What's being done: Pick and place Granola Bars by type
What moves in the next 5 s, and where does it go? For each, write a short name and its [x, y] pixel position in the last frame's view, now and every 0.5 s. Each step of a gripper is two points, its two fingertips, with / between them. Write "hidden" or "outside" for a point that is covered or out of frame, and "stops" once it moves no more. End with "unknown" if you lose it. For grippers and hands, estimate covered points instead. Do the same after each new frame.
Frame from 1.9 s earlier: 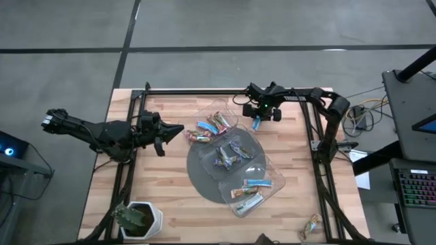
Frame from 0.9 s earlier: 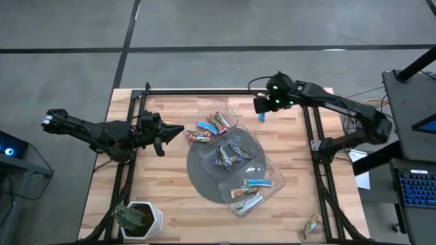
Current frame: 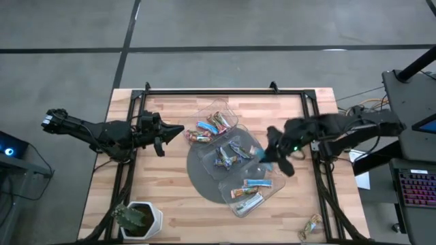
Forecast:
blue granola bar: [262, 159] [250, 178] [248, 184] stops
robot's left gripper: [184, 127]/[184, 127] [184, 127]/[184, 127] [184, 127]/[184, 127] [184, 128]/[184, 128] [184, 128]/[184, 128] [184, 128]/[184, 129] [185, 129]/[185, 129] [186, 140]/[186, 140] [186, 148]/[186, 148] [182, 145]/[182, 145] [182, 145]/[182, 145]
robot's right gripper: [259, 160]/[259, 159] [251, 181]/[251, 180] [251, 187]/[250, 182] [255, 189]/[255, 182] [276, 210]/[273, 203] [299, 234]/[294, 227] [296, 238]/[292, 231] [294, 241]/[288, 235] [297, 233]/[294, 230] [298, 234]/[294, 229] [300, 234]/[291, 226]

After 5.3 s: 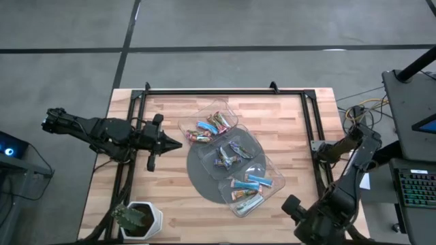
robot's left gripper: [182, 145]/[182, 145] [182, 145]/[182, 145] [184, 146]/[184, 146] [184, 146]/[184, 146] [184, 146]/[184, 146] [184, 143]/[184, 143] [184, 143]/[184, 143] [184, 140]/[184, 140] [184, 135]/[184, 135] stops
robot's right gripper: [306, 234]/[297, 227] outside/[315, 238] [321, 239]/[313, 232] [317, 242]/[311, 233] [307, 237]/[309, 230] [300, 231]/[305, 228] [290, 234]/[294, 230] [302, 239]/[299, 232] [314, 238]/[307, 230] [313, 227]/[306, 218] [314, 230]/[306, 222]

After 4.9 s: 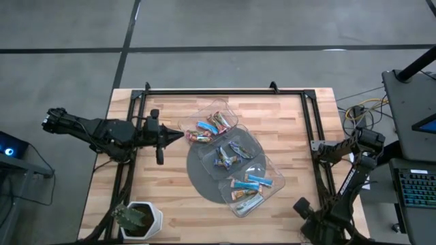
gold granola bar: [310, 227] [310, 227] [310, 227] [310, 227] [310, 227] [310, 227] [301, 222] [285, 213] [270, 197] [256, 169] [264, 169]
robot's right gripper: [314, 229]/[306, 221] [315, 233]/[307, 225] [321, 237]/[312, 229] [323, 238]/[314, 231] [322, 237]/[315, 232] [316, 234]/[314, 232] [311, 227]/[309, 225] [297, 233]/[295, 231] [263, 192]/[262, 189] [257, 175]/[258, 172] [265, 172]/[267, 171]

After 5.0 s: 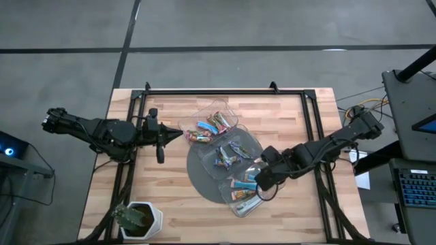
robot's left gripper: [183, 132]/[183, 132] [183, 132]/[183, 132] [183, 132]/[183, 132] [179, 133]/[179, 133] [173, 134]/[173, 134] [175, 139]/[175, 139] [185, 127]/[185, 127] [189, 129]/[189, 129] [188, 136]/[188, 136] [184, 144]/[184, 144] [182, 147]/[182, 147]
robot's right gripper: [265, 172]/[267, 171] [264, 173]/[267, 170] [249, 175]/[250, 170] [259, 151]/[259, 151] [305, 130]/[305, 130] [313, 139]/[313, 139] [308, 143]/[308, 143] [295, 157]/[295, 157] [289, 168]/[289, 168] [283, 167]/[283, 167] [279, 159]/[279, 159]

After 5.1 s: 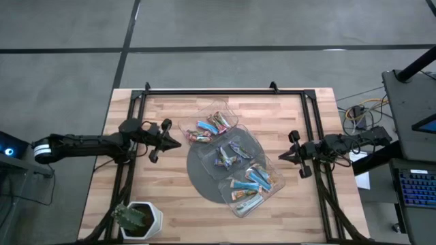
robot's left gripper: [182, 145]/[182, 145] [180, 141]/[180, 141] [174, 133]/[174, 133] [173, 130]/[173, 130] [174, 136]/[174, 136] [174, 135]/[174, 135] [174, 138]/[174, 138] [176, 148]/[176, 148] [176, 148]/[176, 148] [176, 143]/[176, 143] [176, 143]/[176, 143]
robot's right gripper: [278, 158]/[278, 158] [278, 157]/[278, 157] [277, 154]/[277, 154] [276, 149]/[276, 149] [275, 143]/[275, 143] stops

